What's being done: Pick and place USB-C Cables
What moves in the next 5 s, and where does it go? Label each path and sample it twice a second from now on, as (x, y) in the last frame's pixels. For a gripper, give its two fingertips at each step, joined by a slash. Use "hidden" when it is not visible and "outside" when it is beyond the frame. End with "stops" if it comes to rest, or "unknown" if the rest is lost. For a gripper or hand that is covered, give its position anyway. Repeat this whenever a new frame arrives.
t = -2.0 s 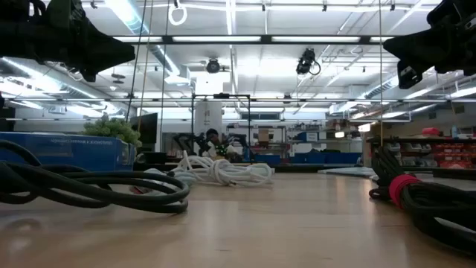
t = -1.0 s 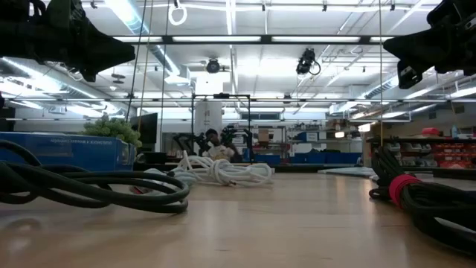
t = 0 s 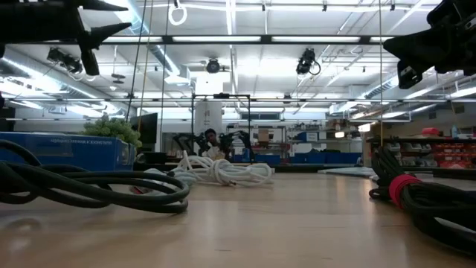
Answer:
robot's left gripper: (131, 23)/(128, 9) (125, 21)/(121, 8) outside outside outside outside outside (277, 0)/outside (245, 50)/(248, 22) (172, 68)/(167, 42) (100, 83)/(77, 50)

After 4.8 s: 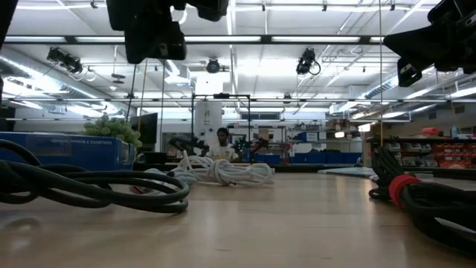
black coiled cable: (71, 180) (71, 180) (71, 180) (71, 180) (71, 180) (72, 182) (69, 185) (49, 164) (77, 82) (163, 15) hidden
robot's left gripper: (129, 64)/(116, 32) (36, 104)/outside outside outside (71, 112)/(40, 60) (61, 150)/(22, 124) (33, 203)/outside (3, 212)/outside (71, 113)/(64, 104) (232, 10)/outside outside
robot's right gripper: (384, 43)/(384, 43) (384, 42)/(384, 43) (384, 42)/(384, 43) (384, 42)/(384, 43) (384, 42)/(384, 43) (384, 42)/(384, 43) (384, 42)/(384, 43) (384, 42)/(384, 43) (384, 42)/(384, 43) (384, 42)/(384, 43) outside

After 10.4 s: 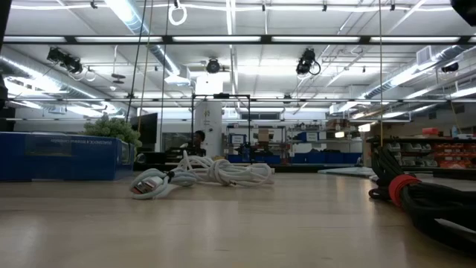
large white cable bundle: (224, 172) (224, 172) (224, 172) (224, 172) (224, 172) (224, 172) (224, 172) (224, 172) (224, 172) (224, 172) (223, 154)
robot's left gripper: outside outside outside outside outside outside outside (229, 41)/(234, 23) (218, 112)/(217, 100) (212, 156)/(193, 154) (200, 170)/(192, 169)
robot's right gripper: outside outside outside outside outside outside outside/(474, 12) outside outside outside outside

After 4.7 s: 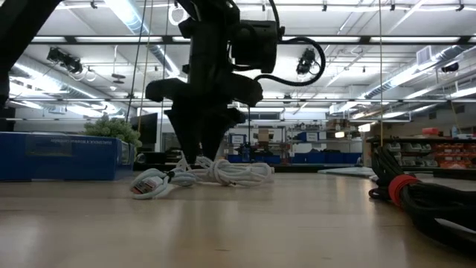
large white cable bundle: (224, 172) (222, 142) (248, 54) hidden hidden hidden hidden hidden hidden hidden hidden
robot's left gripper: (208, 165)/(191, 164) (193, 160)/(192, 160) (254, 47)/(254, 46) outside outside outside outside outside outside outside outside

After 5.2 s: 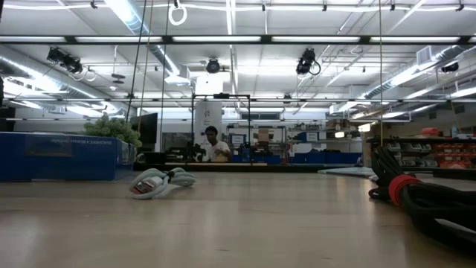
small white cable with orange plug: (161, 183) (161, 183) (161, 183) (161, 183) (161, 183) (161, 183) (161, 183) (156, 183) (147, 183) (133, 178) (261, 13)
robot's left gripper: outside outside outside (307, 24)/outside (277, 85)/(312, 56) (160, 147)/(172, 146) (137, 156)/(149, 151) (148, 174)/(182, 158) (131, 190)/(147, 186) (128, 178)/(129, 178) (251, 25)/(253, 23)

